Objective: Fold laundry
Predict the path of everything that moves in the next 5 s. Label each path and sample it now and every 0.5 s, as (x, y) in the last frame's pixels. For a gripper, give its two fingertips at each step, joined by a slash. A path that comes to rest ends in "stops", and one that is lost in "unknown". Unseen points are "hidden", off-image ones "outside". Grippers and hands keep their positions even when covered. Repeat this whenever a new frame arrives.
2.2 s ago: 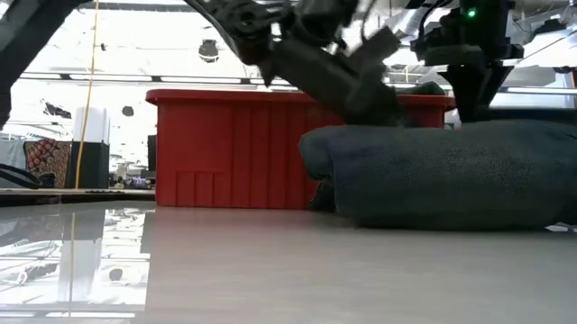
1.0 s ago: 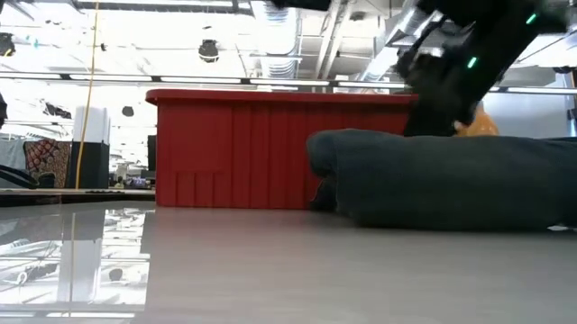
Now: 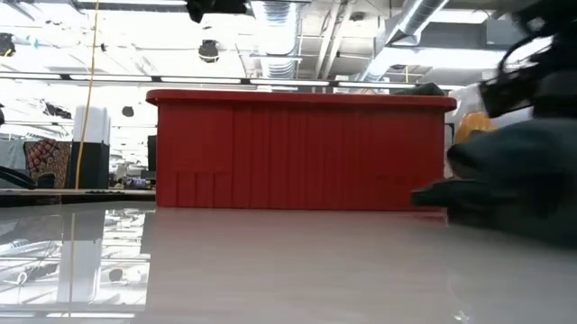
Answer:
folded blue jeans: (527, 180) (523, 171) (526, 170) (534, 168) stops
left gripper: (198, 22)/(195, 20) (191, 22)/(187, 19) (192, 25)/(187, 21) (189, 28)/(184, 24) (189, 30)/(204, 22) (185, 36)/(232, 21) (187, 40)/(236, 28) (220, 50)/(270, 25) (292, 88)/(287, 86) (286, 131)/(298, 128) (269, 116)/(283, 112)
right gripper: (554, 157)/(563, 162) (568, 139)/(575, 143) (569, 131)/(575, 135) (571, 115)/(575, 119) (552, 130)/(561, 135) (515, 138)/(531, 143) (482, 123)/(509, 131) (482, 47)/(525, 61) (440, 14)/(441, 36) (435, 28)/(438, 48) (429, 36)/(434, 54)

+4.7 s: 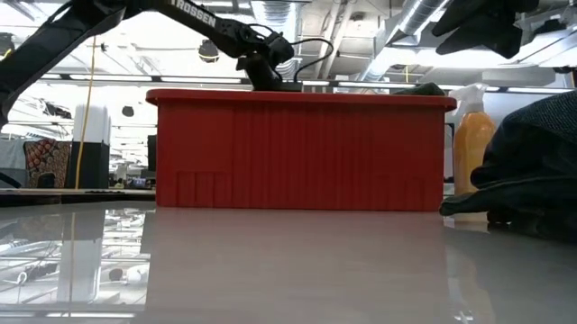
dark green garment: (415, 97) (415, 97) (415, 97) (415, 97) (415, 97) (415, 97) (415, 97) (415, 97) (389, 94) (332, 88) (269, 83)
left gripper: (284, 148)/(302, 144) (259, 94)/(271, 90) (234, 40)/(240, 37) (246, 65)/(253, 63) (258, 91)/(265, 89) (277, 111)/(286, 109) (301, 128)/(312, 125) (324, 145)/(337, 141) (315, 116)/(321, 113) (284, 43)/(289, 40) (243, 29)/(248, 26)
right gripper: (433, 33)/(436, 52) (427, 38)/(432, 55) (422, 43)/(428, 58) (417, 46)/(424, 61) (413, 49)/(420, 64) (411, 50)/(418, 66) stops

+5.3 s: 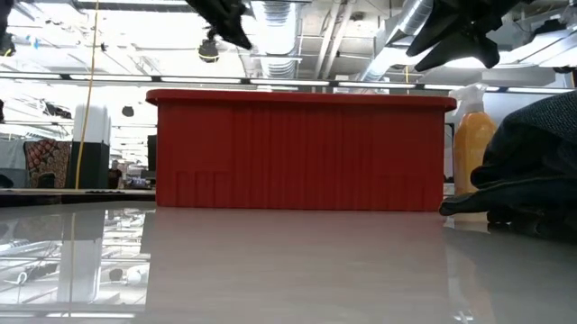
left gripper: (248, 50)/(252, 45) (332, 110)/(341, 104) (318, 136)/(331, 131) (304, 163)/(321, 158) (288, 162)/(302, 158) (277, 153)/(284, 151) outside outside outside outside outside
right gripper: (407, 55)/(415, 70) (411, 52)/(420, 69) (413, 61)/(423, 77) (415, 71)/(425, 85) (407, 86)/(419, 97) (407, 85)/(418, 97) outside outside outside outside (406, 56)/(415, 64)

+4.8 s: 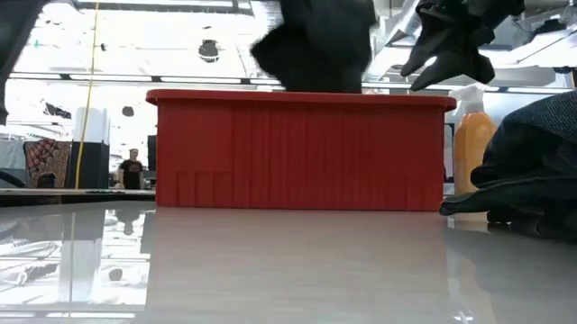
dark gray drawstring pants: (320, 50) (266, 7) (186, 27) (270, 94) (286, 134) (287, 144) (289, 146) (289, 145) (290, 143) (290, 145) (288, 150)
left gripper: outside outside outside (266, 9)/(272, 5) (278, 39)/(284, 36) (283, 56)/(288, 53) (284, 60)/(289, 56) (286, 54)/(291, 50) (288, 48)/(293, 44) (286, 53)/(292, 48) (283, 65)/(288, 59)
right gripper: (401, 75)/(412, 89) (412, 27)/(419, 25) (410, 8)/(417, 8) outside outside (369, 31)/(393, 39) (359, 58)/(376, 77) (361, 45)/(374, 57) (363, 32)/(372, 36) outside outside

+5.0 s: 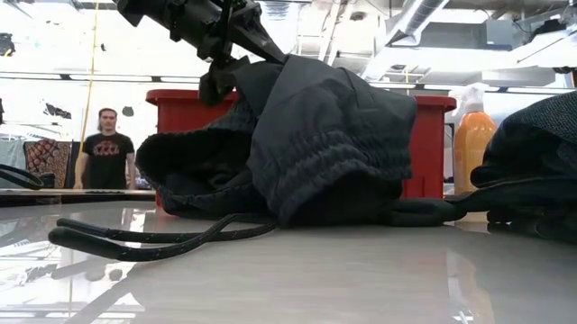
dark gray drawstring pants: (288, 150) (291, 156) (288, 157) (292, 157) (295, 156) (296, 156) (296, 156) (301, 154) (225, 116) (150, 127) (134, 152)
left gripper: (283, 65)/(288, 59) (283, 76)/(288, 71) (286, 77)/(291, 73) (275, 54)/(282, 51) (264, 31)/(273, 29) (194, 71)/(203, 68) (153, 138)/(165, 129) (150, 152)/(161, 144) outside (173, 25)/(181, 20) (167, 36)/(175, 31)
right gripper: outside (391, 31)/(419, 47) (361, 131)/(388, 153) outside outside outside (390, 9)/(396, 14) (391, 7)/(396, 11) outside outside (245, 13)/(255, 13)

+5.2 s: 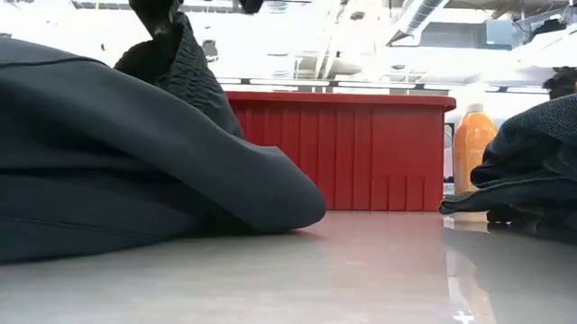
dark gray drawstring pants: (133, 153) (131, 153) (149, 137) (341, 88) (346, 103) (359, 117) (352, 131) stops
left gripper: (162, 43)/(171, 38) (173, 52)/(182, 47) (188, 38)/(196, 32) outside (185, 5)/(191, 0) (179, 22)/(185, 15) (155, 50)/(164, 39) (158, 55)/(167, 43) (160, 55)/(169, 43) (162, 52)/(172, 40) (164, 49)/(175, 37)
right gripper: (245, 13)/(255, 13) (106, 117)/(122, 133) (207, 94)/(216, 101) outside outside outside outside outside outside outside outside

